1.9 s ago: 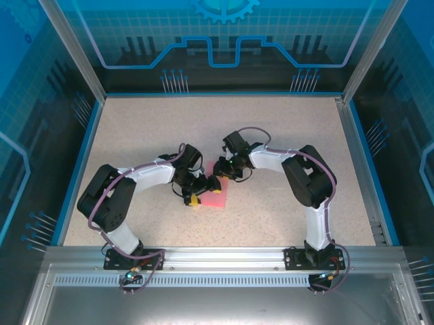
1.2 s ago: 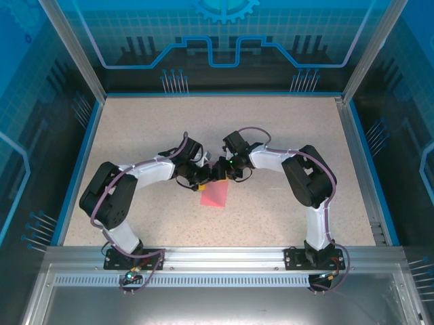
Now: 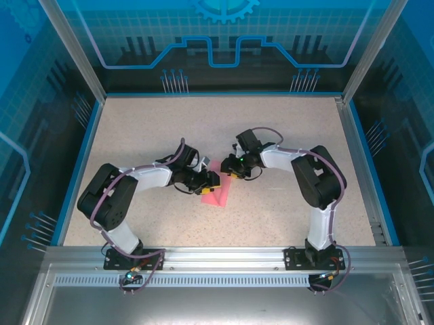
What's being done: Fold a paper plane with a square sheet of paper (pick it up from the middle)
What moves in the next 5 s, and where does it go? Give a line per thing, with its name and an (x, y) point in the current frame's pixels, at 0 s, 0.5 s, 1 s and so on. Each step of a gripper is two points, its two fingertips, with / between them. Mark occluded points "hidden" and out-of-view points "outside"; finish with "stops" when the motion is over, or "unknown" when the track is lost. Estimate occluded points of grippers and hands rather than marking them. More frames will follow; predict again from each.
robot's left gripper: (213, 190)/(220, 186) (215, 186)/(224, 181) (216, 185)/(222, 182) (216, 185)/(221, 182) (218, 182)/(222, 179) (218, 184)/(223, 181) stops
robot's right gripper: (222, 172)/(228, 175) (230, 177)/(239, 180) (225, 186)/(231, 188) (225, 185)/(226, 186) stops

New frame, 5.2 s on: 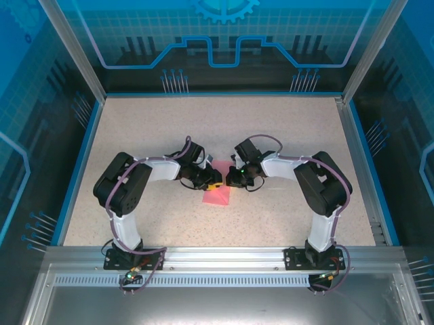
robot's right gripper: (228, 185)/(228, 185) (227, 185)/(228, 185) (227, 184)/(228, 185) (226, 183)/(229, 184) (228, 183)/(230, 183) (219, 198)/(220, 198) (223, 201)/(224, 201) stops

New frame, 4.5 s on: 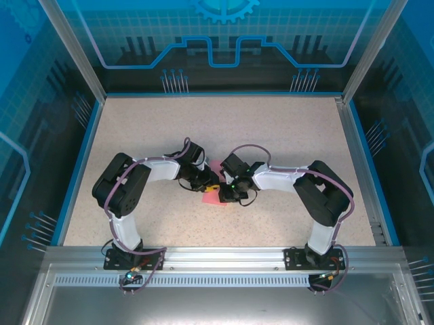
robot's left gripper: (215, 188)/(219, 186) (215, 188)/(219, 186) (215, 188)/(219, 186) (215, 188)/(219, 186) (216, 186)/(220, 183) (218, 183)/(222, 180) (217, 189)/(220, 187) (215, 189)/(218, 188) (213, 186)/(216, 185) (201, 172)/(204, 170) (213, 177)/(216, 176)

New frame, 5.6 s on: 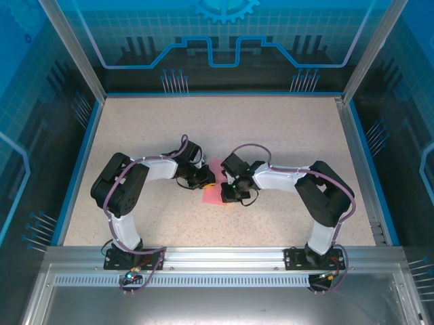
robot's left gripper: (213, 185)/(215, 184) (213, 185)/(215, 184) (213, 185)/(215, 184) (213, 185)/(215, 184) (213, 185)/(215, 184) (220, 189)/(222, 188) (219, 194)/(221, 193) (218, 192)/(220, 191) (210, 182)/(212, 181) (198, 170)/(202, 169) (189, 174)/(203, 166)
robot's right gripper: (225, 200)/(226, 200) (215, 190)/(216, 190) (216, 193)/(217, 193) (222, 198)/(223, 198) (227, 203)/(228, 203) (228, 203)/(229, 203) (228, 203)/(229, 203) (228, 203)/(229, 203) (228, 203)/(229, 203) (227, 202)/(229, 202) (221, 178)/(233, 177)

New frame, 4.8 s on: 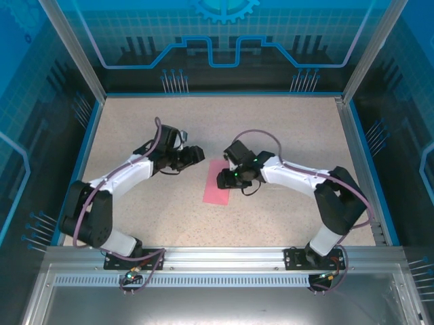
folded pink paper: (218, 182) (218, 182) (218, 182) (218, 182) (219, 182) (219, 181) (219, 181) (218, 178) (218, 176) (212, 170) (189, 148)
robot's left gripper: (192, 163)/(203, 158) (190, 181)/(206, 169) (198, 183)/(213, 172) (203, 183)/(215, 173) (209, 188)/(218, 181) (215, 183)/(221, 178) (212, 187)/(219, 182) (216, 182)/(220, 179) (215, 184)/(217, 183) (210, 166)/(211, 166) (198, 152)/(199, 152)
robot's right gripper: (221, 185)/(230, 185) (224, 181)/(233, 181) (222, 184)/(230, 184) (225, 185)/(228, 185) (229, 184)/(229, 184) (230, 184)/(230, 184) (230, 184)/(230, 184) (230, 184)/(231, 184) (231, 175)/(242, 177) (246, 164)/(269, 168) (264, 163)/(287, 171)

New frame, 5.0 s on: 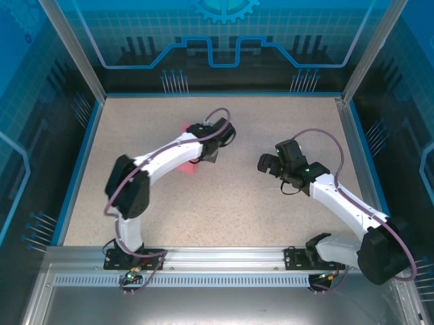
folded pink paper: (189, 148) (191, 157) (199, 162) (208, 167) (210, 168) (214, 170) (224, 177) (229, 179) stops
robot's left gripper: (198, 151)/(200, 152) (203, 166)/(204, 167) (211, 172)/(219, 177) (198, 156)/(217, 154) (163, 178)/(182, 166) (165, 177)/(184, 164) (182, 174)/(199, 163) (220, 170)/(232, 163) (219, 174)/(231, 167) stops
robot's right gripper: (264, 163)/(287, 171) (272, 166)/(294, 176) (274, 167)/(296, 177) (250, 157)/(271, 162) (190, 161)/(209, 161) (191, 171)/(208, 168) (214, 179)/(231, 175) (233, 180)/(253, 184) (233, 186)/(250, 193) (230, 189)/(246, 195) (226, 187)/(240, 194)

